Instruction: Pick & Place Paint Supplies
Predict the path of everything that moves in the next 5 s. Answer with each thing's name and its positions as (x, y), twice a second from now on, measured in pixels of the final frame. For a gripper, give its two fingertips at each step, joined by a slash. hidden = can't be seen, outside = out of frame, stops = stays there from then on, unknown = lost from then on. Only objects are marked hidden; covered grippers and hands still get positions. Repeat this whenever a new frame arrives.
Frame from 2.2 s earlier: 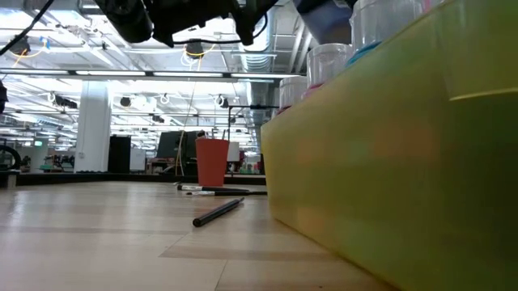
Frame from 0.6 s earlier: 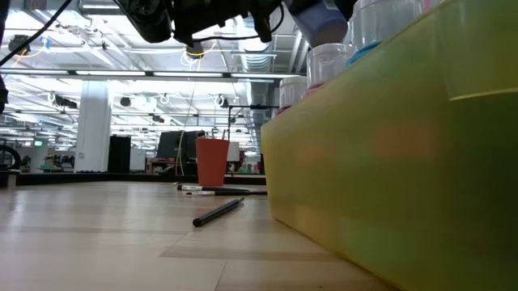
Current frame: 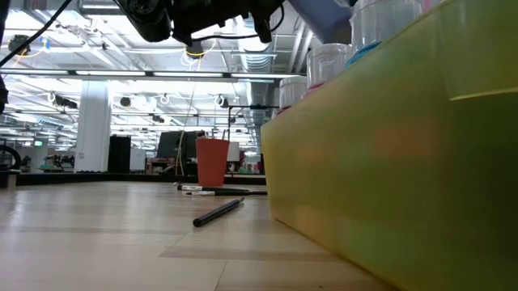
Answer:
robot's left gripper: outside outside outside outside outside (427, 24)/(429, 15) (426, 35)/(428, 23) (400, 15)/outside outside outside outside
robot's right gripper: outside/(348, 10) (427, 8)/(435, 23) (426, 32)/(430, 36) (429, 41)/(432, 44) (431, 44)/(434, 47) (426, 42)/(430, 45) (426, 42)/(429, 45) (419, 43)/(423, 46) (365, 46)/(379, 48) (346, 94)/(366, 94) (342, 133)/(361, 130)

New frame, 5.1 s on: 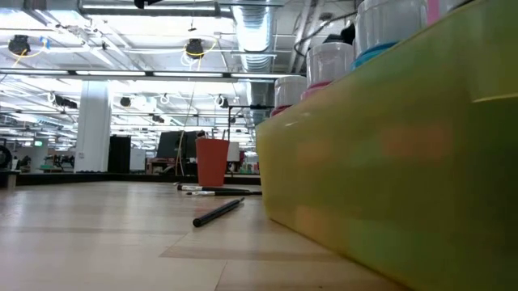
robot's left gripper: outside outside (179, 1)/outside (182, 35)/(183, 35) (183, 31)/(183, 31) (180, 36)/(182, 34) (179, 37)/(183, 33) (179, 38)/(183, 34) (177, 70)/(181, 61) (160, 134)/(174, 130) (166, 164)/(185, 162)
robot's right gripper: (341, 131)/(360, 129) (347, 133)/(359, 132) (345, 111)/(352, 111) (384, 33)/(391, 40) outside/(484, 2) (505, 40)/(505, 49) (463, 55)/(464, 61) (436, 57)/(440, 61) (421, 73)/(437, 80) (400, 83)/(418, 86) (398, 83)/(417, 86)

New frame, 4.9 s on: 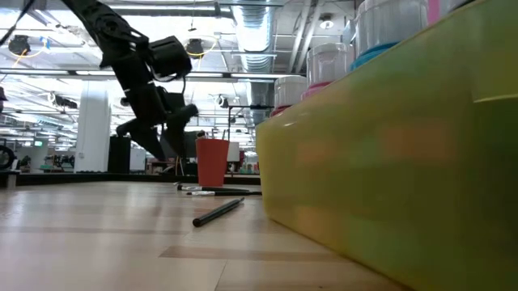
robot's left gripper: (167, 160)/(185, 157) (170, 172)/(189, 171) (170, 186)/(185, 186) (171, 191)/(173, 191) (168, 166)/(168, 166) (166, 149)/(166, 149) (169, 86)/(169, 86) (154, 45)/(154, 45) (153, 41)/(153, 41) stops
robot's right gripper: (398, 83)/(417, 86) (400, 84)/(416, 85) (408, 82)/(423, 83) (420, 80)/(433, 81) (414, 75)/(427, 74) (351, 88)/(372, 88) (248, 84)/(270, 98) (197, 129)/(223, 135) (193, 163)/(219, 165) (183, 182)/(210, 185) (192, 196)/(206, 197)

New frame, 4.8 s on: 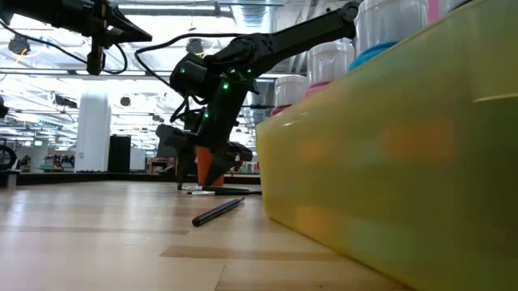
thin black paintbrush: (189, 185) (189, 185) (197, 149) (206, 112) (221, 93) (234, 114) (231, 122) (220, 134) (217, 145) (215, 155) (215, 155)
robot's left gripper: (153, 40)/(153, 40) (153, 40)/(153, 40) (153, 38)/(153, 38) (150, 16)/(150, 16) (150, 14)/(150, 14) (150, 14)/(150, 14) (150, 14)/(150, 14) (150, 14)/(150, 14) (150, 14)/(150, 14) outside outside
robot's right gripper: (185, 192)/(208, 194) (198, 198)/(202, 198) (203, 179)/(203, 179) (227, 113)/(227, 113) (246, 65)/(246, 65) (254, 100)/(254, 100) (245, 105)/(245, 105) (230, 96)/(235, 100) (222, 72)/(231, 80) (178, 110)/(187, 116) (177, 158)/(187, 161)

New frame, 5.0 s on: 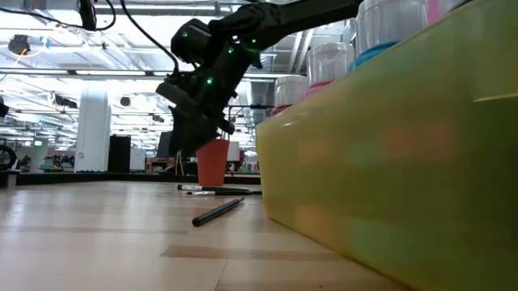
black paintbrush: (213, 189) (213, 189) (218, 189) (221, 189) (221, 189) (211, 167) (201, 78) (192, 63) (200, 75) (213, 106) (216, 116)
black paintbrush: (228, 193) (228, 193) (228, 193) (228, 193) (228, 193) (230, 194) (235, 195) (239, 196) stops
robot's right gripper: (177, 158)/(187, 161) (177, 165)/(187, 166) (179, 188)/(188, 188) (183, 194)/(193, 194) (194, 193)/(202, 193) (191, 183)/(192, 183) (183, 57)/(183, 57) (186, 48)/(186, 48) (200, 56)/(200, 56) (216, 88)/(216, 88) (218, 96)/(218, 96)

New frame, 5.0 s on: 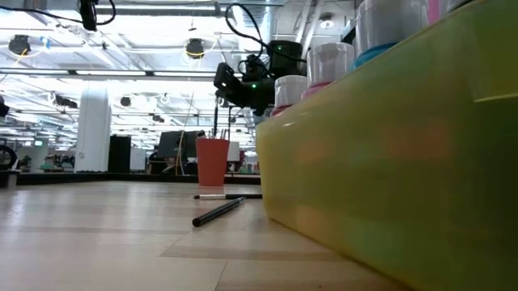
black paintbrush: (216, 116) (218, 118) (217, 129) (214, 142) (210, 156) (210, 156) hidden hidden hidden hidden (210, 156)
black paintbrush: (240, 196) (243, 197) (242, 197) (242, 197) (242, 197) (242, 197) (242, 197) (242, 197) (242, 197) (246, 185) (230, 134)
robot's right gripper: (218, 96)/(218, 96) (219, 98)/(219, 98) (216, 110)/(216, 110) (211, 119)/(217, 120) (200, 66)/(212, 72) (204, 108)/(205, 111) (201, 190)/(198, 186) (188, 207)/(186, 202) (209, 218)/(207, 214) (216, 219)/(216, 219) (199, 125)/(199, 125)

